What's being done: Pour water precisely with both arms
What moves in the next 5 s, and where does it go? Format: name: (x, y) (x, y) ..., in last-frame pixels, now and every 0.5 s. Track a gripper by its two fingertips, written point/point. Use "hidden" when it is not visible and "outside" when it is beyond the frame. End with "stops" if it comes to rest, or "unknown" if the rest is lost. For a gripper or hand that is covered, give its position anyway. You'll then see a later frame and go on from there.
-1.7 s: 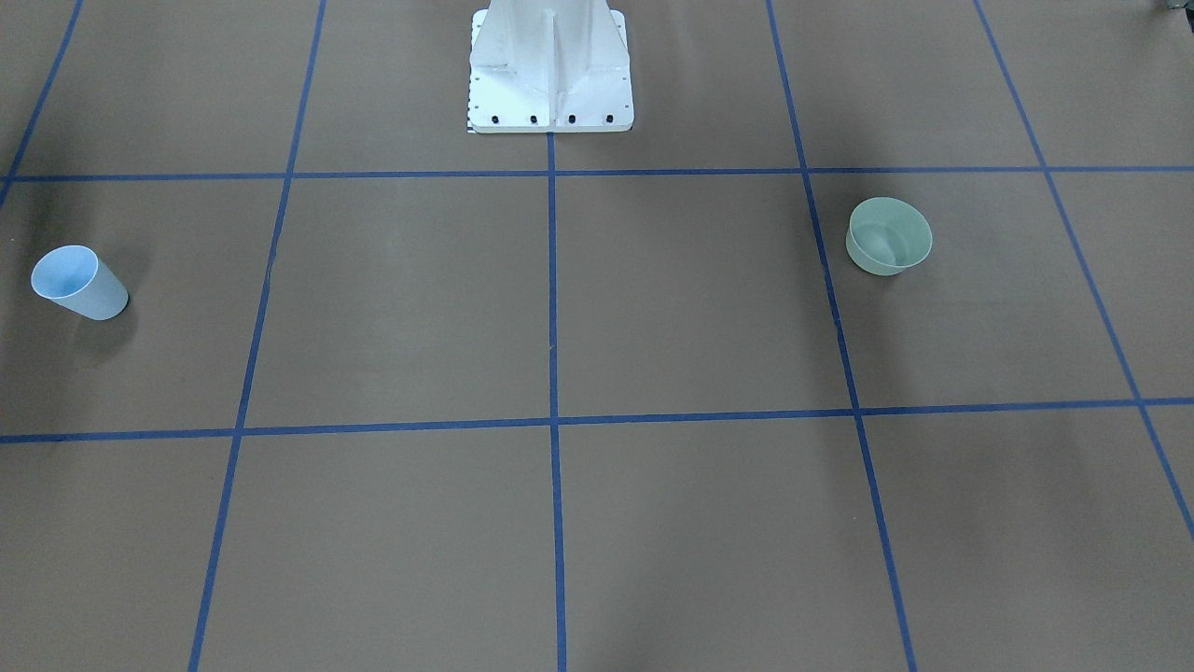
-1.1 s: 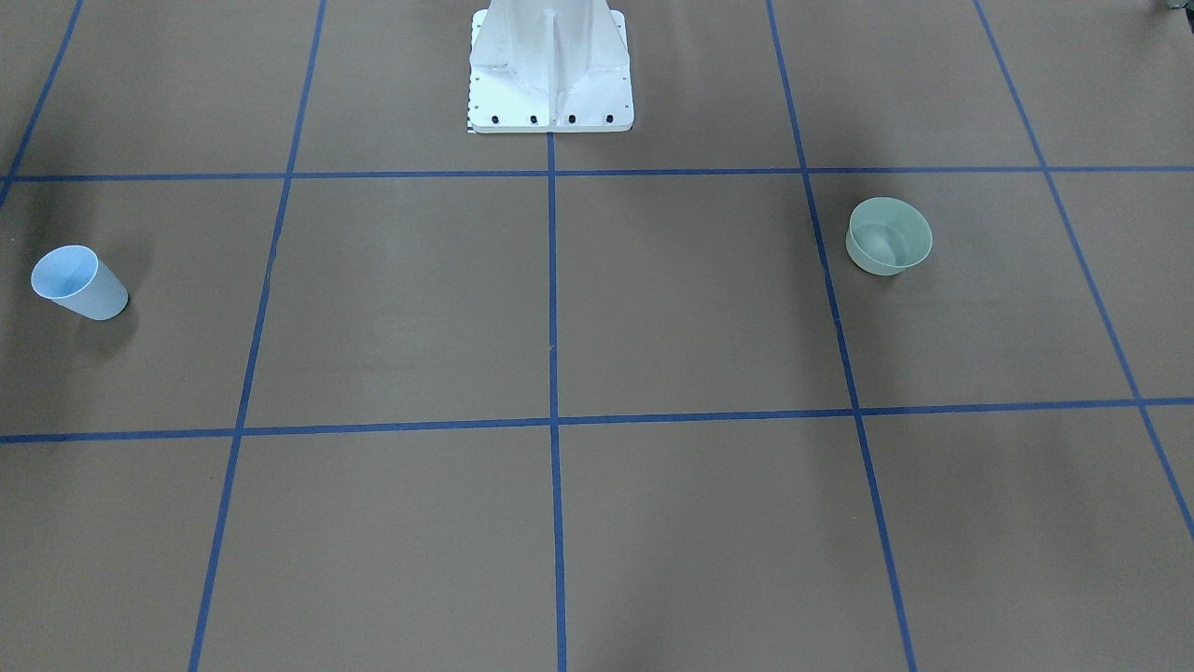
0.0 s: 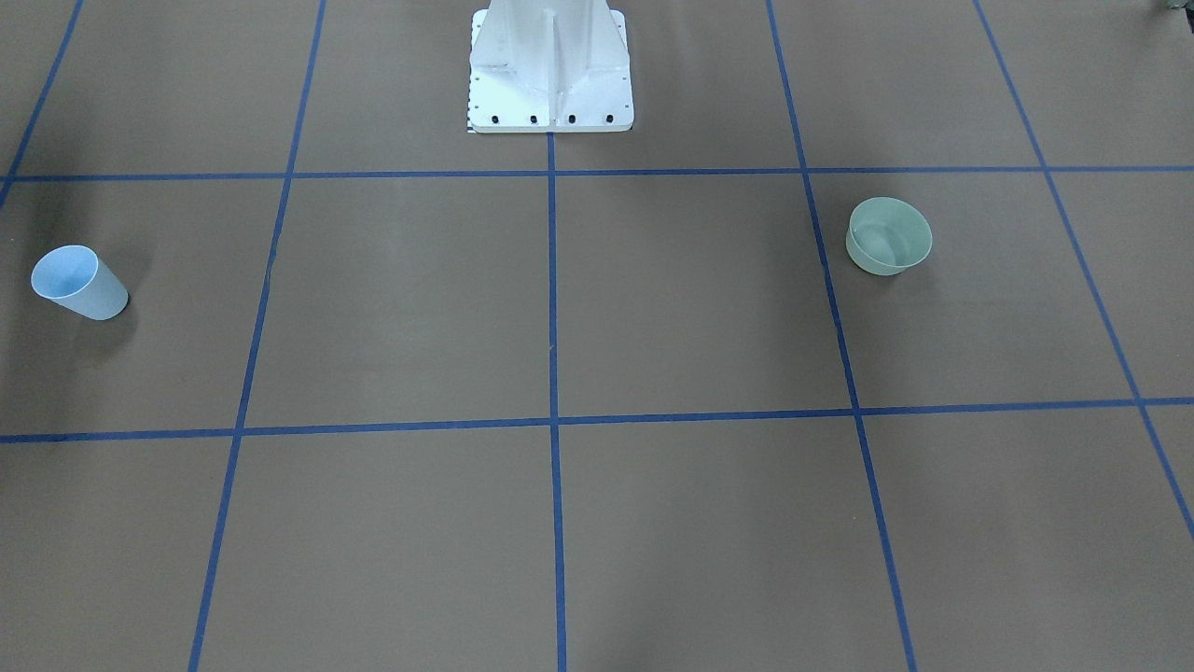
pale green bowl: (888, 237) (888, 237) (888, 237) (888, 237) (888, 238) (882, 244) (829, 252) (755, 261) (682, 269) (605, 295) (545, 322)
robot's left gripper: outside (1124, 271)/(1055, 254) (1022, 248)/(959, 239) (979, 235)/(918, 229) (958, 238)/(901, 232) (926, 256)/(904, 253) (891, 232)/(889, 232) (839, 222)/(838, 222) (740, 255)/(739, 254) (618, 296)/(616, 296) (584, 324)/(582, 324)

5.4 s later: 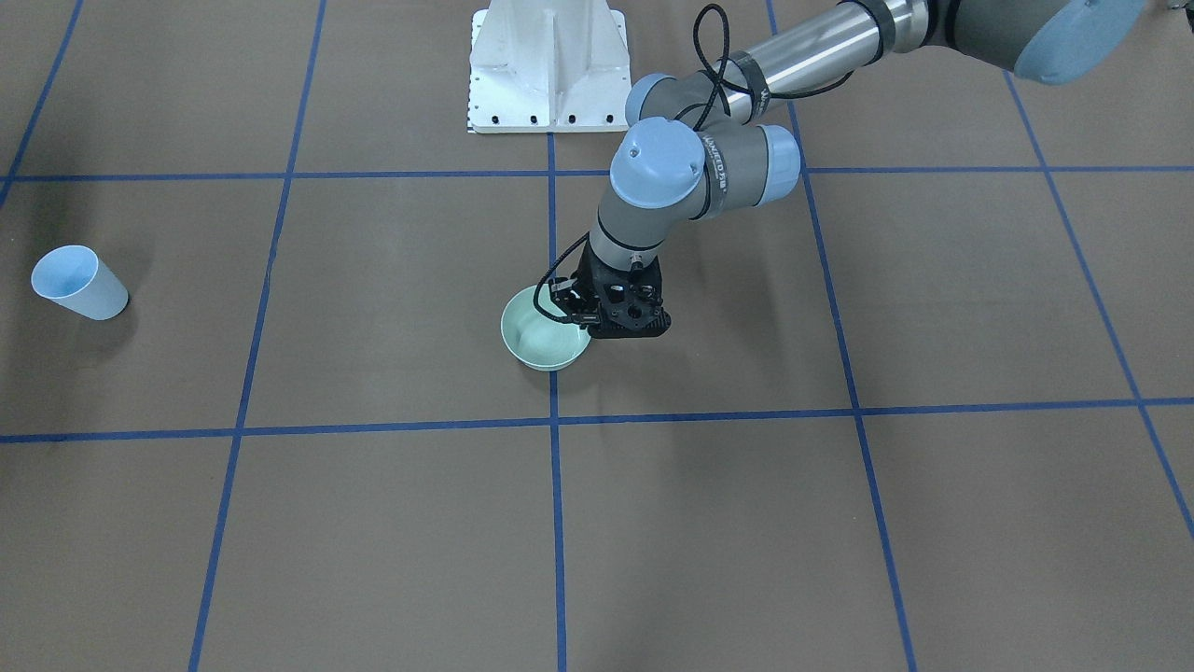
robot's left gripper: (596, 326)/(574, 326) (639, 326)/(572, 322) (813, 319)/(739, 306) (1106, 326)/(1021, 303) outside/(1179, 293) stops
robot's right gripper: outside outside outside outside (26, 219)/outside (112, 228)/(45, 194) (131, 239)/(74, 200) (126, 268)/(75, 228) (116, 286)/(70, 246) (120, 306)/(74, 266) (97, 314)/(53, 272)

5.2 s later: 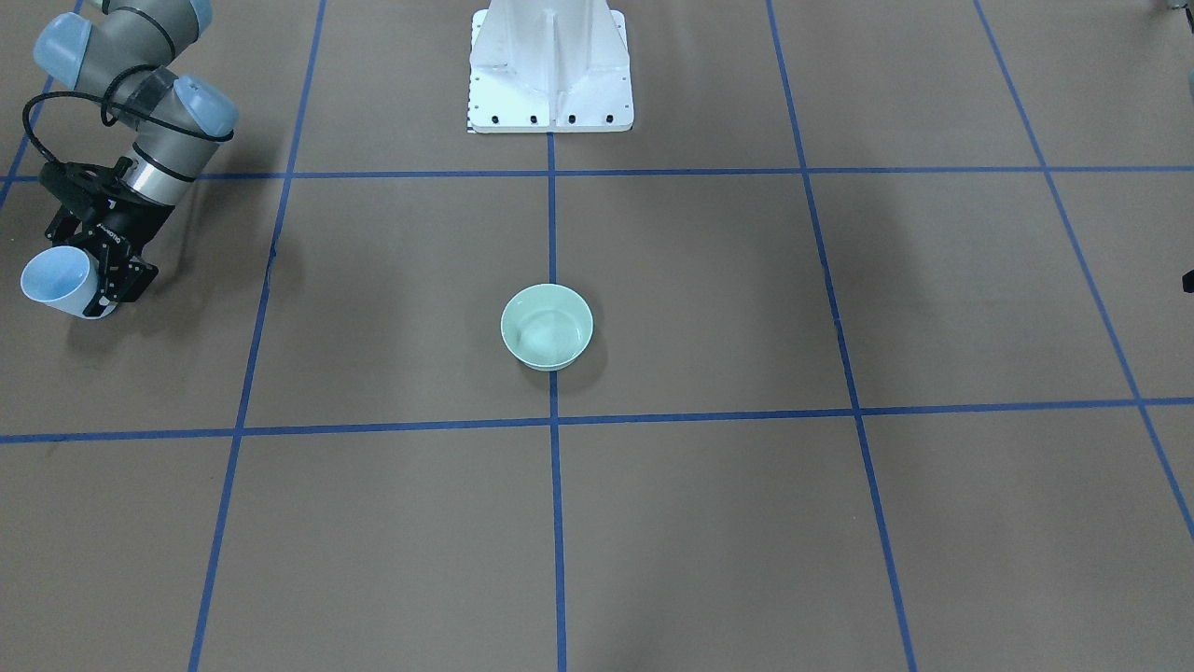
light blue cup: (69, 282) (46, 290) (65, 307) (122, 321) (207, 321) (286, 300) (365, 279) (428, 266) (454, 269) (480, 271) (499, 274)
robot's left gripper: outside/(1187, 289) outside/(1191, 285) outside outside stops
robot's right gripper: (90, 315)/(49, 277) (61, 323)/(27, 290) (81, 342)/(45, 310) (153, 357)/(105, 336) (246, 357)/(184, 349) (332, 331)/(270, 339) (416, 282)/(368, 306) (461, 272)/(422, 302) (488, 276)/(452, 305) (500, 274)/(464, 303) (507, 270)/(472, 299)

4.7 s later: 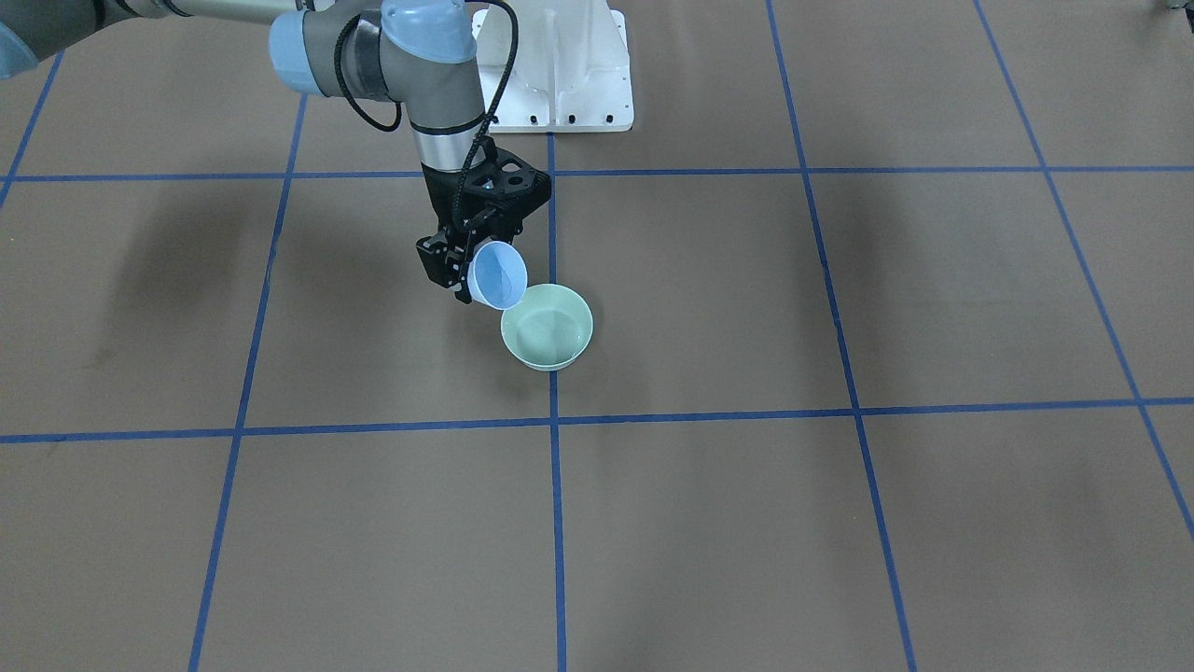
light blue cup: (493, 273) (506, 275) (519, 277) (526, 279) (525, 279) (524, 280) (526, 285) (534, 296) (543, 307) (506, 323) (386, 348)
robot's right gripper: (502, 272)/(466, 301) (513, 270)/(479, 300) (524, 263)/(490, 294) (536, 267)/(502, 297) (529, 268)/(496, 298) (523, 267)/(489, 297) (522, 265)/(488, 295) (536, 275)/(502, 306) (560, 292)/(519, 324) (564, 315)/(509, 342) (468, 353)/(402, 368)

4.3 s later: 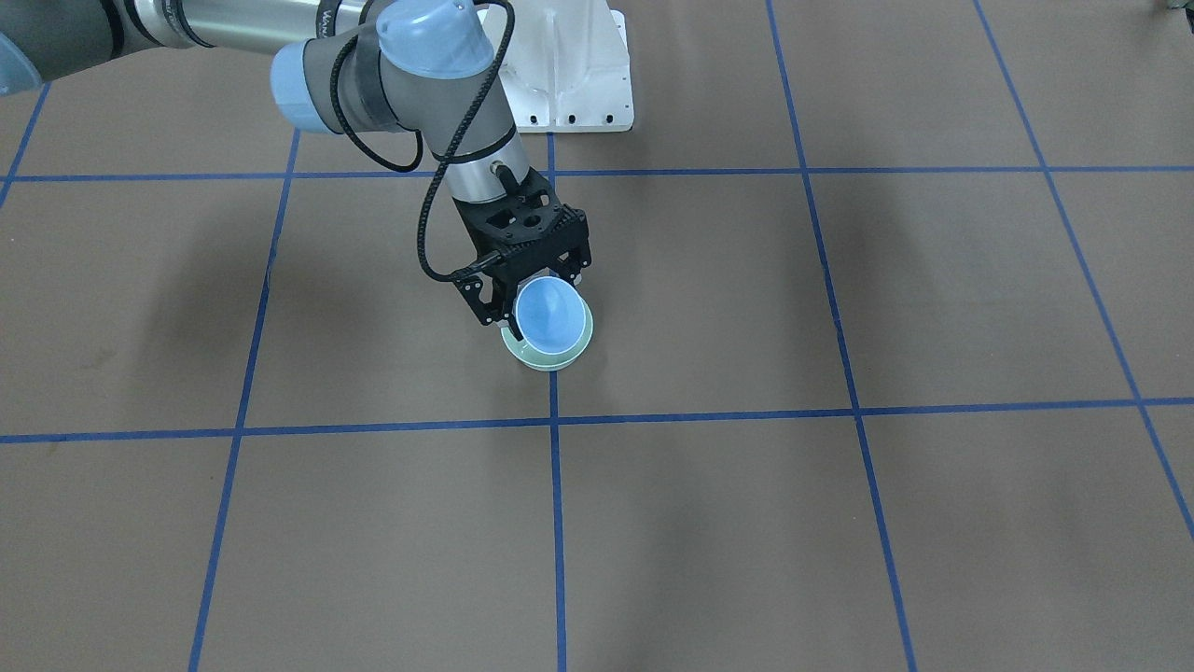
light blue cup: (549, 314) (429, 339) (309, 364) (205, 384) (159, 380) (112, 376) (73, 373) stops
robot's left gripper: outside outside outside/(1160, 299) (1084, 298)/(1014, 300) (967, 295)/(900, 297) (913, 299)/(845, 302) (909, 299)/(842, 302) (909, 299)/(841, 302) (909, 299)/(841, 302) (907, 298)/(840, 302) (854, 302)/(785, 307)
robot's right gripper: (570, 305)/(520, 335) (513, 337)/(450, 356) (363, 385)/(293, 390) (190, 421)/(123, 406) (79, 414)/(23, 387) (71, 411)/(23, 381) (97, 406)/(55, 378) (112, 404)/(60, 369) (105, 398)/(48, 361) (36, 387)/outside outside

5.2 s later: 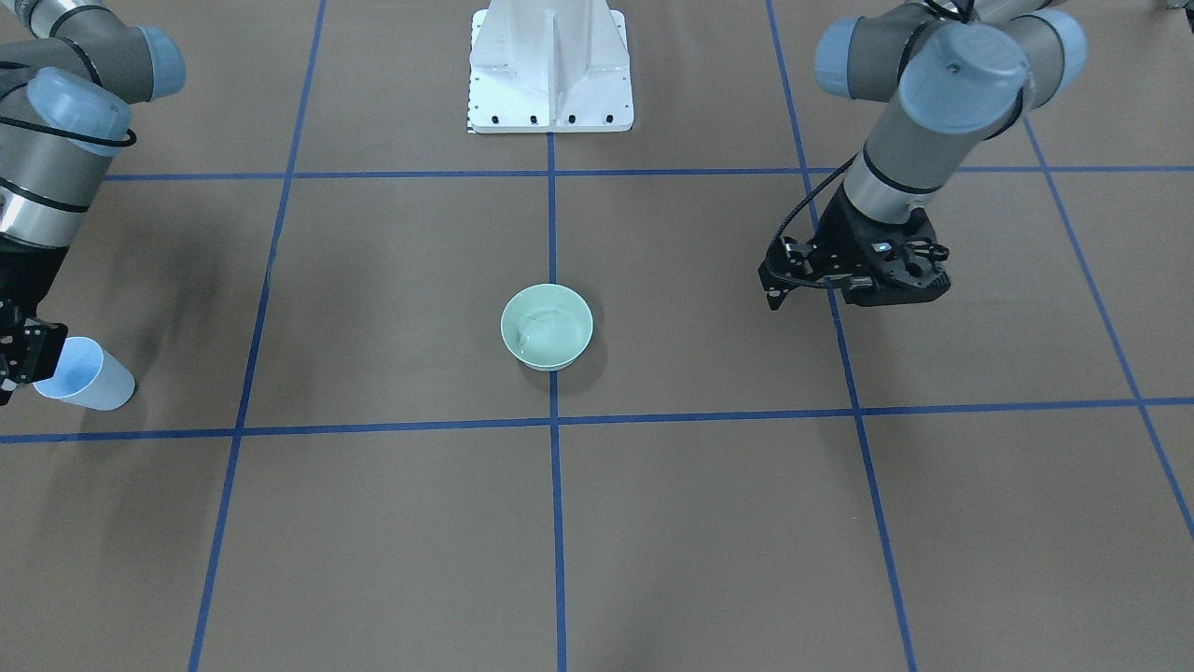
pale green bowl: (547, 327) (547, 327) (547, 327) (548, 327) (550, 328) (552, 325) (554, 320) (681, 306) (828, 290) (932, 280) (956, 279)
robot's left gripper: (825, 299)/(756, 303) (723, 296)/(656, 299) (653, 311)/(586, 315) (631, 324)/(571, 326) (602, 325)/(583, 326) (581, 319)/(580, 319) (588, 317)/(586, 317) (690, 321)/(689, 321) (864, 306)/(863, 306) (996, 279)/(995, 279) (1018, 275)/(1018, 275)

